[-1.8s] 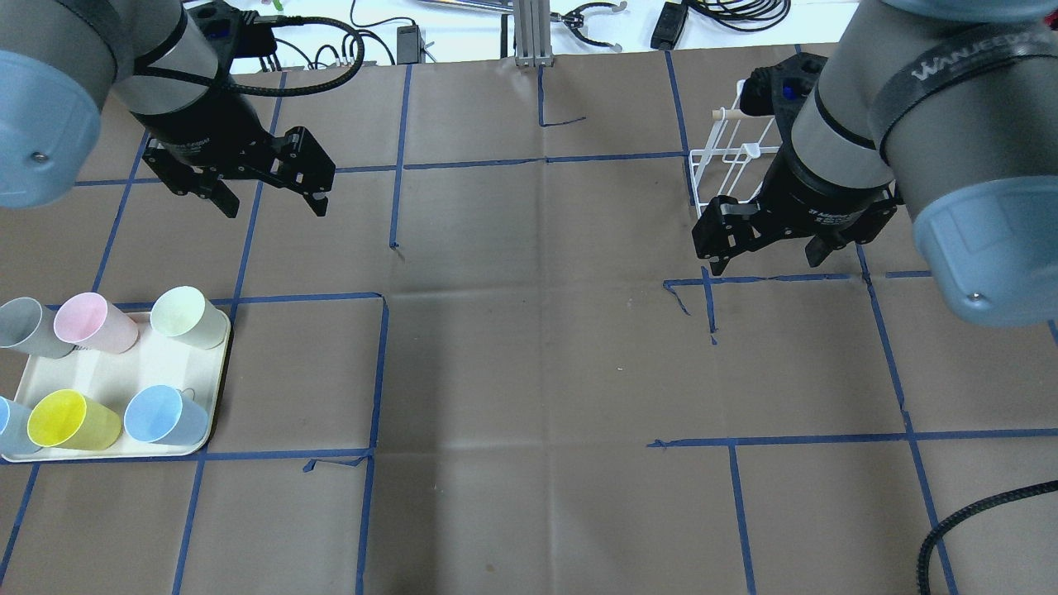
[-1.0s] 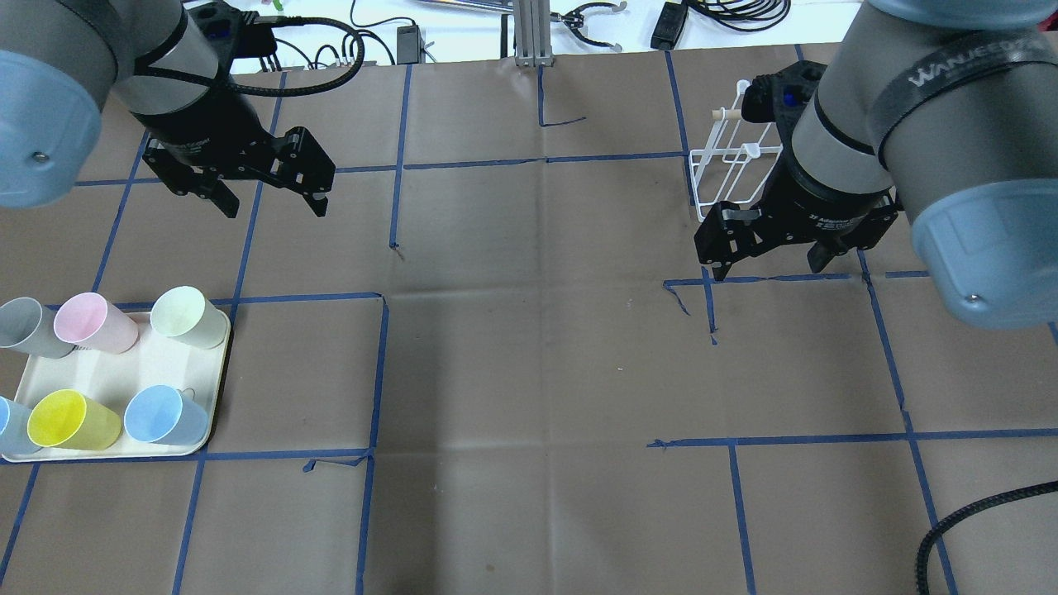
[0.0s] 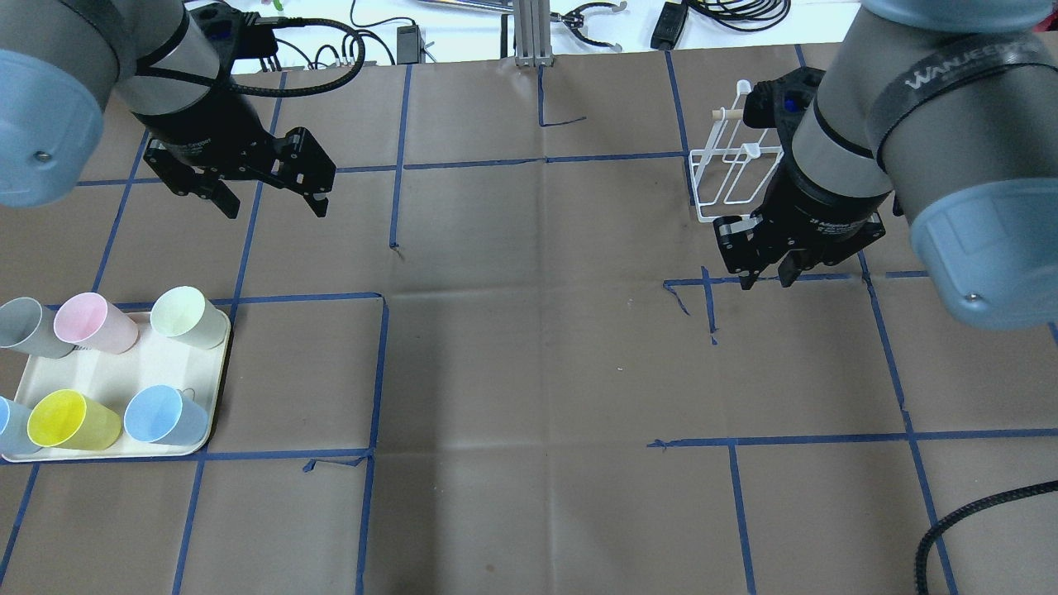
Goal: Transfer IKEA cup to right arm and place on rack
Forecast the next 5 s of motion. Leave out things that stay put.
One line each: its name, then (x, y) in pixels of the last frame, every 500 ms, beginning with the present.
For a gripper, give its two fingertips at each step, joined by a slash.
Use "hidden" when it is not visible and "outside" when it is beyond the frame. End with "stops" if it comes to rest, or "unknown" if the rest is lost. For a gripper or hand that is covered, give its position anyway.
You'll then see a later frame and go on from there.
robot's left gripper: (239, 212)/(320, 210) (239, 212)/(319, 210) (233, 210)/(314, 209) (234, 212)/(315, 211) (234, 212)/(315, 211) (234, 212)/(315, 211) (224, 210)/(305, 209) (150, 205)/(227, 201) (111, 227)/(184, 224) (114, 279)/(181, 273) (140, 315)/(204, 309)
robot's right gripper: (734, 282)/(789, 278) (755, 281)/(767, 280) (726, 278)/(802, 274) (720, 277)/(808, 272) (720, 277)/(808, 272) (720, 278)/(808, 273) (720, 278)/(808, 273) (720, 278)/(808, 273) (719, 275)/(806, 271) (716, 274)/(804, 271) (673, 255)/(755, 257)

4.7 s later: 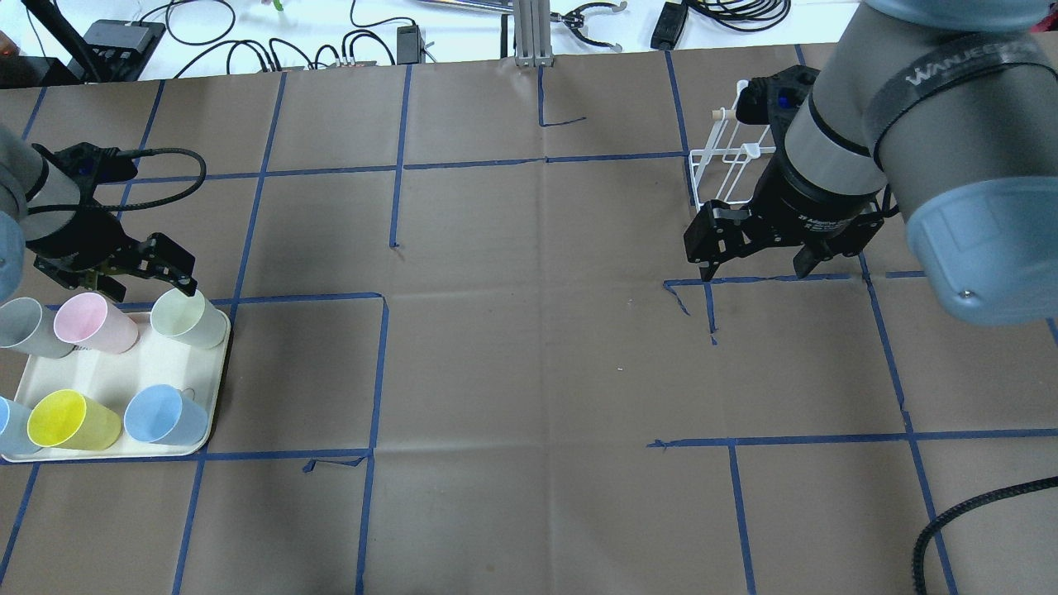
pale green-white cup: (190, 317) (190, 317) (190, 317) (190, 317) (186, 319) (171, 310) (116, 255) (159, 182) (269, 97) (369, 59) (429, 99)
robot's left gripper: (123, 294)/(189, 288) (147, 320)/(210, 314) (161, 320)/(221, 314) (170, 321)/(229, 315) (190, 321)/(215, 319) (191, 308)/(193, 308) (132, 246)/(133, 246) (165, 168)/(167, 168) (270, 85)/(272, 84) (370, 60)/(371, 60) (430, 110)/(432, 111)
robot's right gripper: (707, 274)/(793, 271) (666, 240)/(747, 242) (638, 207)/(715, 215) (595, 203)/(663, 218) (596, 175)/(654, 222) (604, 161)/(642, 223) (612, 141)/(628, 211) (608, 159)/(617, 228) stops

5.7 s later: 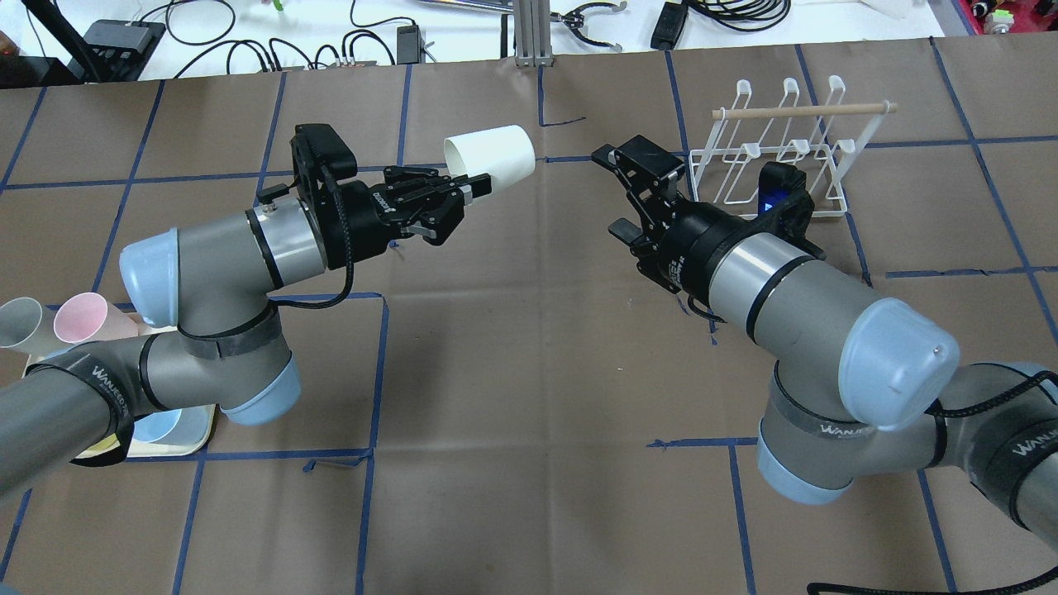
pale green-white cup: (489, 157) (539, 189) (546, 197) (547, 200) stops
robot's left gripper: (490, 180)/(491, 181) (541, 214)/(542, 215) (549, 233)/(550, 234) (547, 231)/(548, 232) (546, 230)/(547, 231) (546, 230)/(547, 231) (546, 230)/(547, 231) (544, 228)/(545, 229) (543, 224)/(544, 226) (520, 204)/(544, 223) (490, 200)/(533, 234)
robot's right gripper: (600, 153)/(613, 221) (597, 160)/(610, 226) (598, 156)/(609, 224) (589, 142)/(601, 212) (573, 154)/(586, 223) (560, 163)/(574, 232) (559, 161)/(572, 229) (560, 165)/(570, 214) stops

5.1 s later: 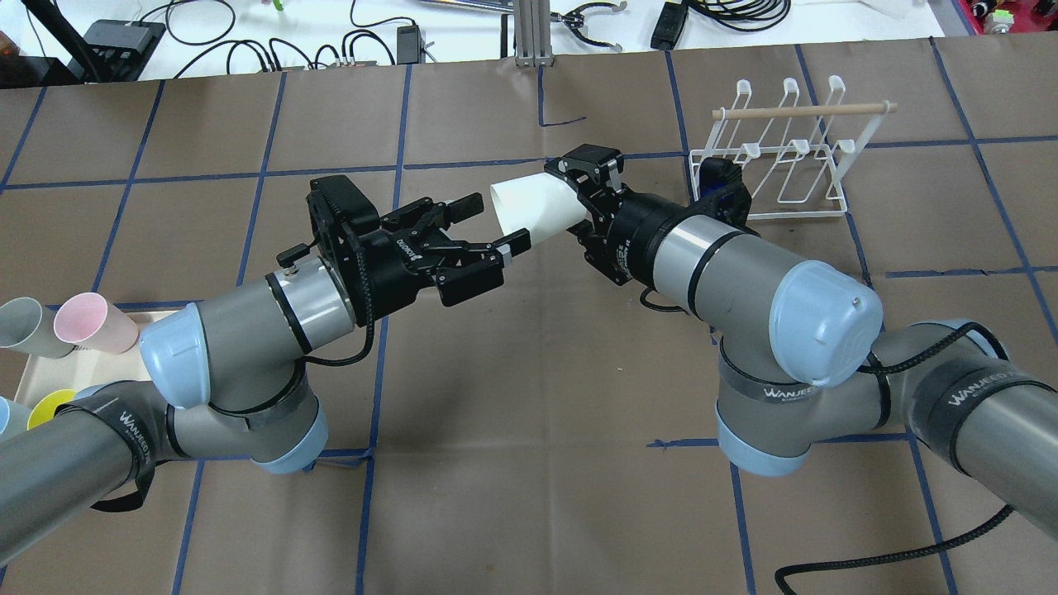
pale green-white cup: (539, 205) (559, 184) (600, 151) (657, 109) (714, 68) (745, 51) (748, 60) (750, 69) (745, 82) (740, 103) (738, 109)
robot's left gripper: (482, 201)/(526, 234) (405, 185)/(448, 206) (346, 155)/(393, 150) (328, 157)/(388, 146) (283, 185)/(357, 176) (256, 214)/(337, 206) (214, 241)/(297, 239) (114, 325)/(189, 322) (62, 376)/(132, 374) (92, 373)/(160, 370) (139, 390)/(203, 389)
robot's right gripper: (552, 166)/(563, 215) (558, 151)/(568, 200) (627, 97)/(644, 141) (700, 64)/(736, 89) (729, 4)/(777, 9) (748, 1)/outside (750, 6)/(795, 3) (741, 26)/(784, 23) (734, 41)/(776, 39) (728, 49)/(774, 46) (722, 44)/(781, 41)

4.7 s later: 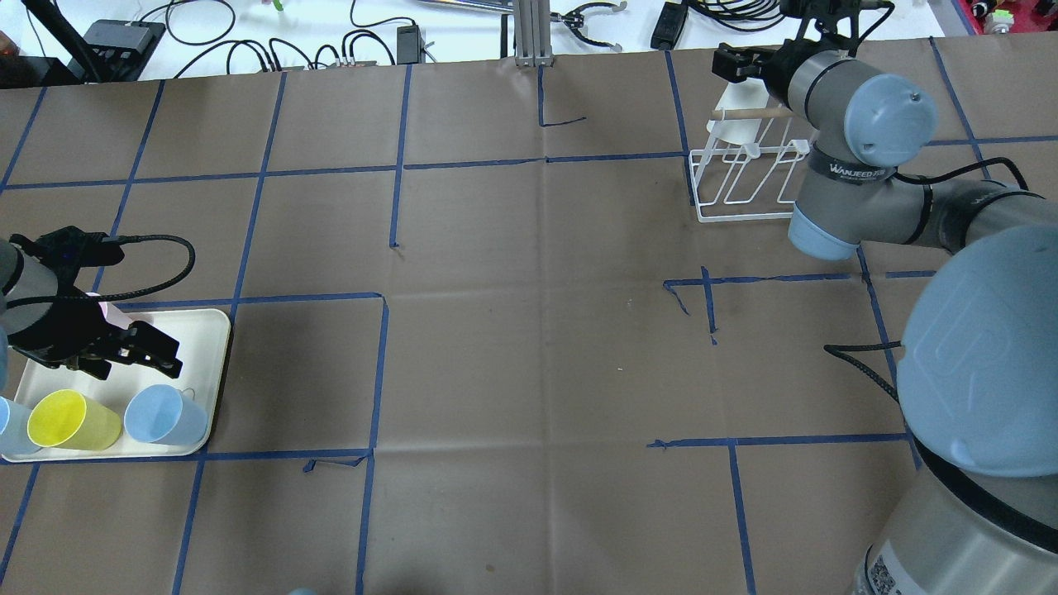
light blue cup: (165, 416) (165, 416) (165, 416) (165, 416) (155, 412) (93, 339) (68, 235) (194, 145) (317, 58) (400, 82) (482, 106)
robot's left gripper: (109, 373)/(175, 371) (149, 402)/(212, 401) (152, 419)/(214, 418) (167, 422)/(199, 422) (174, 412)/(176, 412) (113, 337)/(114, 337) (84, 229)/(87, 229) (200, 138)/(202, 138) (317, 52)/(318, 52) (407, 69)/(408, 69) (484, 125)/(484, 126)
robot's right gripper: (724, 49)/(782, 47) (718, 39)/(778, 35) (707, 12)/(773, 8) (708, 12)/(769, 35) (683, 39)/(729, 88) (662, 74)/(688, 139) (660, 74)/(672, 145) stops

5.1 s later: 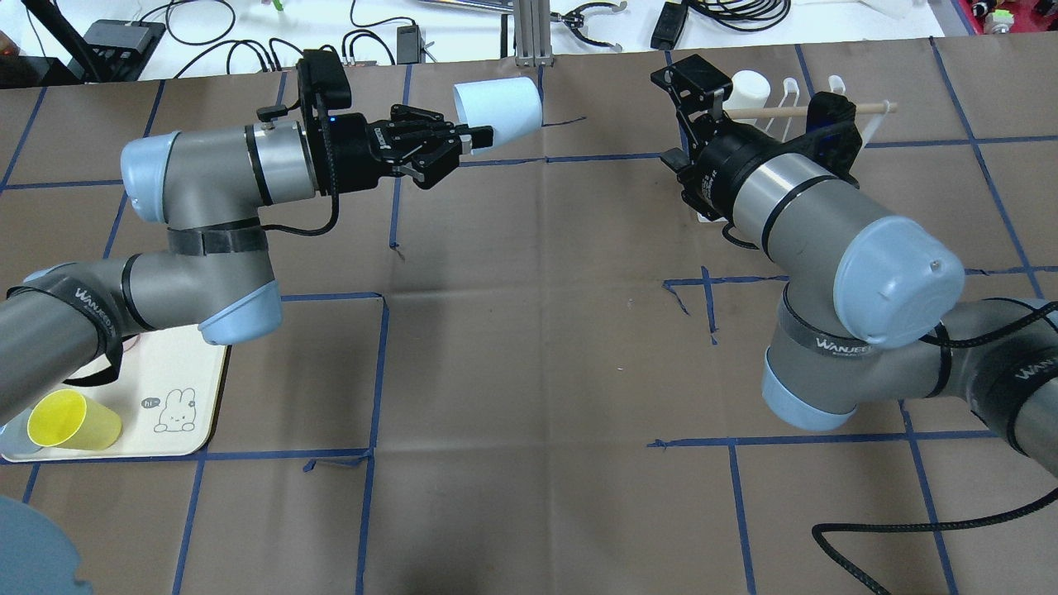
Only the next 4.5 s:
light blue cup: (498, 111) (520, 133) (532, 139) stops
robot's left gripper: (492, 135)/(492, 136) (515, 160)/(516, 161) (527, 164)/(528, 166) stops
robot's right gripper: (659, 77)/(667, 150) (656, 81)/(663, 154) (621, 101)/(629, 175) (594, 122)/(601, 196) (575, 121)/(585, 195) (559, 102)/(570, 177) (551, 102)/(561, 176) (540, 98)/(551, 171) stops

